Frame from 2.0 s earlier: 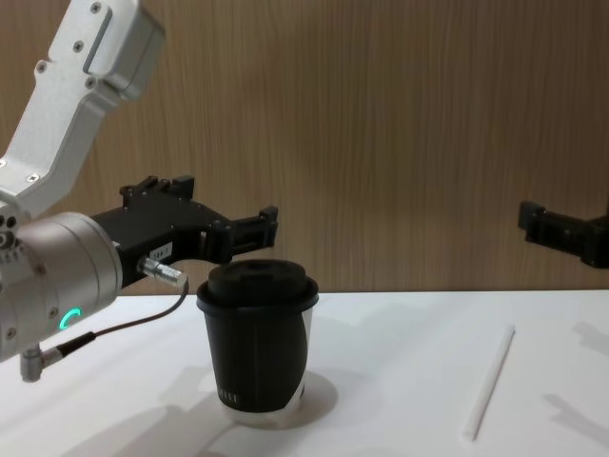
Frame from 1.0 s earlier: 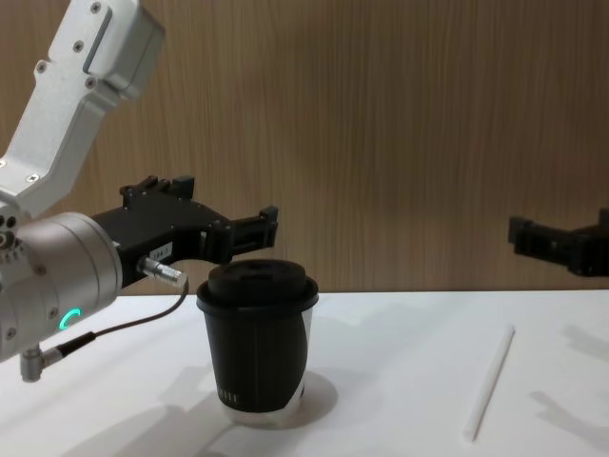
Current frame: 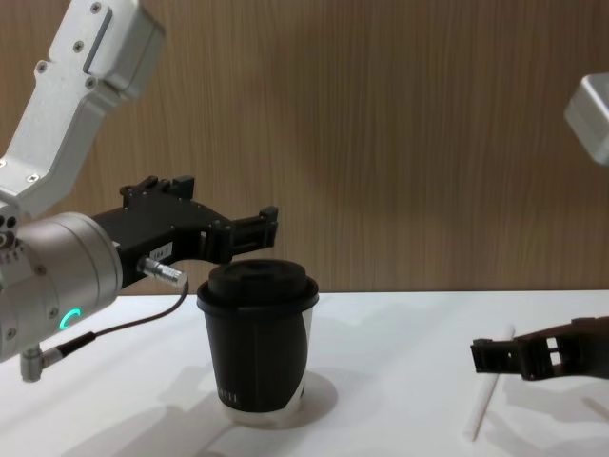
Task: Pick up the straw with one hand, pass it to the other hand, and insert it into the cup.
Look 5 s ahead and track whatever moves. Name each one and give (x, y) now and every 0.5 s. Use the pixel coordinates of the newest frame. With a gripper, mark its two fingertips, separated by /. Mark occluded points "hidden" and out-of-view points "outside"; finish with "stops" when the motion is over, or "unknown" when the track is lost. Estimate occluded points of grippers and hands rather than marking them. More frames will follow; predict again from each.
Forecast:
white straw: (491, 382) (491, 382) (491, 382) (491, 382) (491, 382) (491, 382) (496, 382) (492, 386) (485, 321) (478, 256) (470, 191)
left gripper: (273, 226)/(189, 189) (273, 226)/(189, 189) (273, 226)/(189, 189) (273, 226)/(189, 189) (273, 226)/(189, 189) (273, 226)/(189, 189) (273, 226)/(189, 189) (273, 226)/(189, 189) (274, 224)/(190, 187) (275, 222)/(191, 186) (278, 208)/(195, 177)
right gripper: (476, 357)/(575, 332) (462, 360)/(562, 334) (452, 362)/(544, 339) (452, 367)/(531, 350) (455, 376)/(528, 360) (461, 384)/(527, 368) (475, 391)/(517, 381) (495, 394)/(501, 391) (490, 334)/(497, 331) (485, 274)/(492, 272) (476, 209)/(483, 207)

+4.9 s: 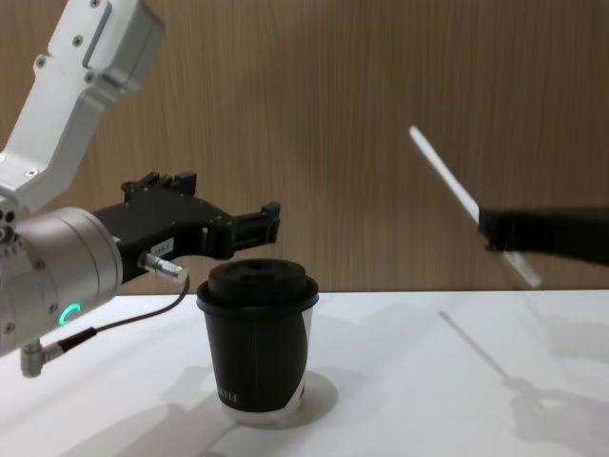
white straw: (473, 205) (457, 138) (440, 71) (428, 60) (421, 61) (419, 62) stops
left gripper: (276, 221)/(191, 185) (288, 157)/(211, 146) (301, 94)/(230, 107) (304, 32)/(241, 71) (322, 3)/(263, 41) (351, 0)/(290, 13) (379, 0)/(318, 1) (405, 0)/(345, 0) (417, 0)/(367, 0) (392, 0)/(367, 0) (367, 0)/(364, 0)
right gripper: (481, 226)/(488, 224) (456, 143)/(463, 142) (431, 59)/(438, 61) (417, 44)/(424, 46) (411, 45)/(417, 47) (409, 45)/(415, 47) stops

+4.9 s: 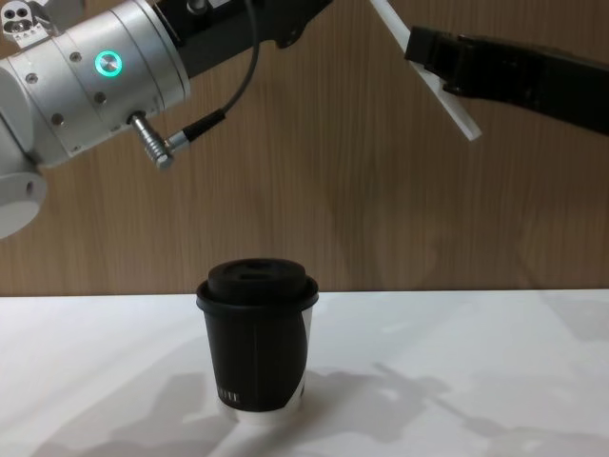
white straw: (418, 62) (411, 65) (402, 70) (345, 84) (286, 85) (237, 86) (215, 104) (215, 116) (219, 116) (228, 116) (232, 116)
left gripper: (367, 0)/(364, 0) (367, 0)/(364, 0) (369, 0)/(364, 0) (332, 0)/(326, 0) (287, 0)/(281, 0) (246, 6)/(241, 9) (228, 33)/(223, 37) (228, 56)/(223, 59) (232, 61)/(227, 63) (243, 67)/(237, 70) (248, 68)/(242, 70)
right gripper: (408, 44)/(415, 46) (395, 43)/(422, 47) (371, 40)/(437, 47) (364, 39)/(445, 48) stops

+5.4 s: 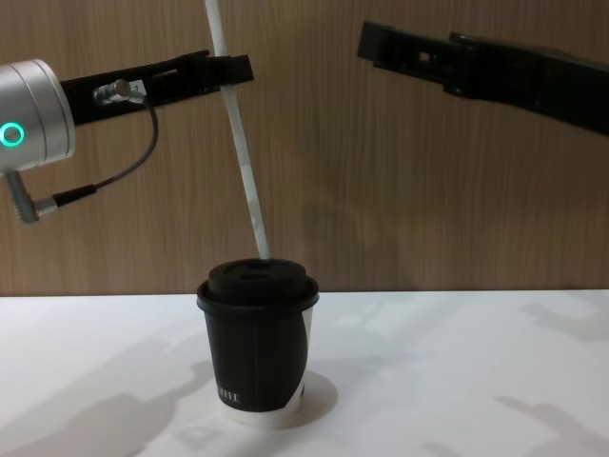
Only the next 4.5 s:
white straw: (234, 115) (231, 119) (230, 126) (236, 159) (249, 221) (252, 248) stops
left gripper: (250, 67)/(245, 70) (249, 69)/(244, 71) (250, 85)/(244, 88) (256, 104)/(244, 108) (270, 117)/(234, 124) (266, 106)/(207, 119) (252, 91)/(184, 109) (273, 99)/(194, 118) (303, 112)/(217, 131) (315, 112)/(228, 134)
right gripper: (361, 39)/(448, 49) (361, 39)/(448, 49) (361, 39)/(448, 49) (361, 39)/(448, 49) (361, 39)/(448, 49) (361, 39)/(448, 49) (362, 41)/(449, 50) (379, 57)/(466, 62) (411, 79)/(496, 77) (433, 84)/(517, 82)

